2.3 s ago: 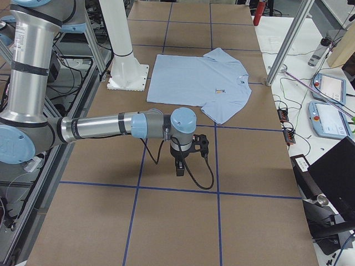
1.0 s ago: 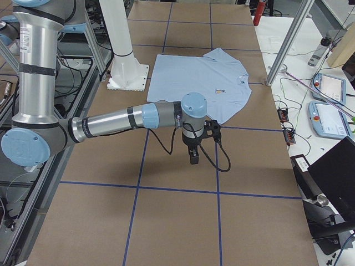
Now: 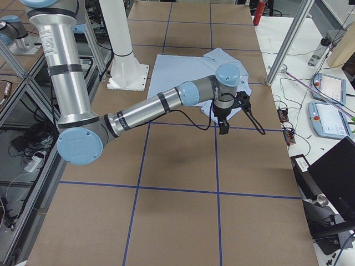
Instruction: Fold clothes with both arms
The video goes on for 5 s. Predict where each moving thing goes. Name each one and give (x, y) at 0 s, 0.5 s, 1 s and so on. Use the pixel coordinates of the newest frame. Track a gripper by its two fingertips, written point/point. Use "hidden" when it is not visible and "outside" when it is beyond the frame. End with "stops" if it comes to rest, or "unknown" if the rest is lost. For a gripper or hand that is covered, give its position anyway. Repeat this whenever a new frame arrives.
robot's right gripper: (216, 118)/(221, 134) (226, 102)/(231, 117) (228, 98)/(233, 113) (228, 93)/(232, 108) (228, 99)/(231, 112) (231, 107)/(233, 120) (225, 113)/(226, 123) (222, 118)/(223, 126) (221, 120)/(222, 126) (221, 122)/(221, 124) (220, 111)/(220, 111)

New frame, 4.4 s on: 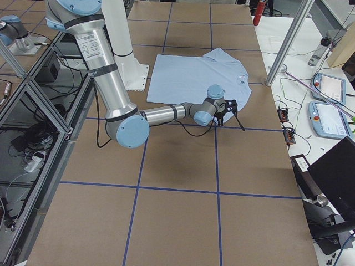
robot's left gripper: outside outside outside outside outside outside outside (216, 11)/(215, 15) (219, 25)/(219, 29) (219, 40)/(220, 42) (219, 45)/(221, 47)
robot's right gripper: (221, 122)/(221, 125) (220, 117)/(220, 117) (217, 96)/(217, 96) (218, 88)/(218, 88) (221, 87)/(221, 87) (223, 83)/(223, 85) (231, 75)/(232, 83) (242, 86)/(246, 98) (242, 94)/(247, 107) stops

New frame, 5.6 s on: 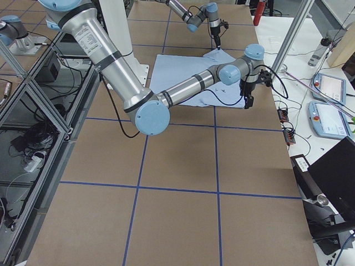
robot's left gripper: (218, 48)/(219, 51) (218, 50)/(218, 50) (220, 51)/(220, 51) (218, 60)/(218, 60) (218, 67)/(218, 67) (217, 65)/(218, 66) (206, 53)/(208, 56) (187, 46)/(187, 48) (171, 49)/(172, 51) (163, 53)/(163, 56) (159, 55)/(159, 58)
robot's right gripper: (242, 96)/(246, 108) (242, 96)/(246, 108) (241, 96)/(246, 108) (241, 96)/(245, 109) (240, 96)/(245, 108) (235, 95)/(239, 107) (212, 87)/(213, 99) (181, 77)/(178, 89) (162, 80)/(157, 91) (158, 84)/(153, 96) (158, 85)/(153, 97)

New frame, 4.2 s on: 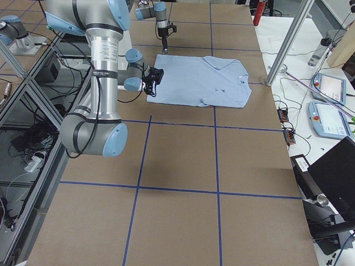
robot's left gripper: (166, 52)/(167, 54) (161, 54)/(161, 57) (158, 56)/(158, 58) (158, 56)/(158, 58) (159, 57)/(159, 57) (158, 57)/(158, 57) (158, 57)/(158, 57) (158, 57)/(158, 57) (158, 56)/(158, 57) (158, 56)/(158, 56) (153, 49)/(153, 49)
robot's right gripper: (158, 83)/(154, 94) (158, 84)/(153, 96) (158, 85)/(153, 97) (157, 86)/(153, 97) (155, 88)/(151, 99) (150, 95)/(145, 103) (149, 97)/(144, 102) (150, 98)/(145, 103) (150, 99)/(147, 103) (149, 101)/(149, 101) (148, 91)/(147, 91)

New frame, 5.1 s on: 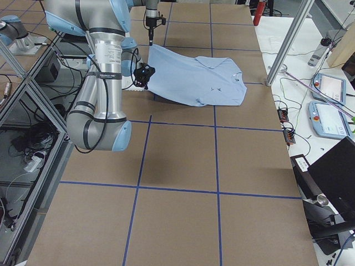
light blue t-shirt: (194, 79) (194, 78) (195, 76) (199, 76) (201, 77) (202, 79) stops
robot's left gripper: (151, 46)/(151, 46) (150, 29)/(150, 29) (174, 29)/(174, 29) (193, 30)/(193, 30) (205, 41)/(205, 41) (212, 49)/(212, 49) (213, 50)/(213, 50) (214, 51)/(214, 51) (214, 49)/(214, 51) (207, 43)/(206, 48) (192, 47)/(192, 52)
robot's right gripper: (147, 89)/(147, 89) (148, 74)/(148, 74) (171, 70)/(171, 70) (194, 75)/(194, 75) (210, 82)/(210, 82) (216, 87)/(216, 88) (219, 91)/(218, 91) (219, 93)/(219, 93) (221, 91)/(219, 95) (223, 86)/(220, 95) (223, 86)/(220, 95)

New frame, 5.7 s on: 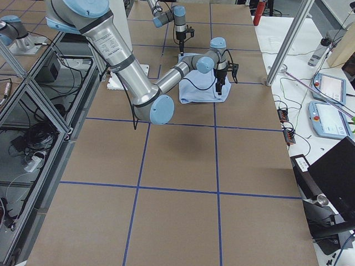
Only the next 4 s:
light blue t-shirt: (204, 79) (204, 79) (203, 78) (202, 75) (209, 69) (216, 64) (220, 63) stops
robot's left gripper: (183, 54)/(183, 57) (181, 55)/(181, 58) (180, 56)/(180, 56) (189, 49)/(189, 49) (214, 43)/(214, 43) (235, 42)/(235, 42) (237, 38)/(237, 41) (234, 33)/(232, 40) (234, 33)/(231, 40)
robot's right gripper: (223, 85)/(220, 95) (223, 86)/(220, 95) (223, 85)/(220, 95) (223, 85)/(220, 94) (223, 83)/(220, 93) (223, 82)/(220, 91) (220, 79)/(216, 88) (213, 72)/(209, 81) (206, 74)/(204, 79)

